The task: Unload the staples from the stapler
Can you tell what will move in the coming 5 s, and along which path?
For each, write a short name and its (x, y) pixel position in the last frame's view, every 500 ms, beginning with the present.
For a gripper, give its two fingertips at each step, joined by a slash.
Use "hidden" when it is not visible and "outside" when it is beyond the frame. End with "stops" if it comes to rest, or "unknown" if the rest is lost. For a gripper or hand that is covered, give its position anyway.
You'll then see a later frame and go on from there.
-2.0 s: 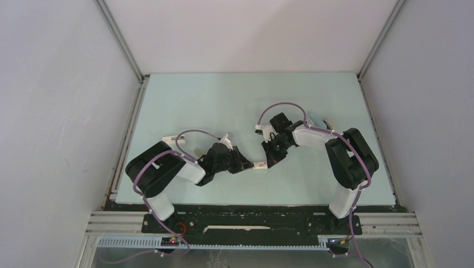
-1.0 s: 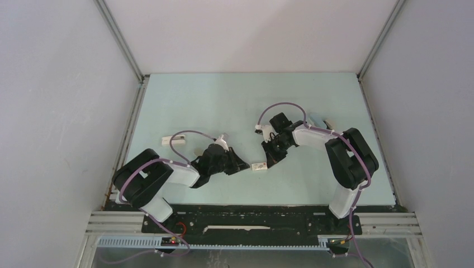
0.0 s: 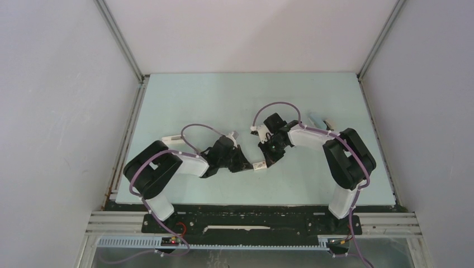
robot's left gripper: (253, 167)/(253, 167) (235, 153)/(239, 153) (178, 123)/(199, 119) (168, 108)/(188, 104) (159, 107)/(179, 100) (157, 110)/(177, 103) (156, 110)/(176, 103) stops
robot's right gripper: (268, 166)/(268, 166) (280, 155)/(280, 155) (310, 112)/(320, 105) (324, 100)/(342, 91) (324, 97)/(340, 92) (325, 91)/(340, 91) stops

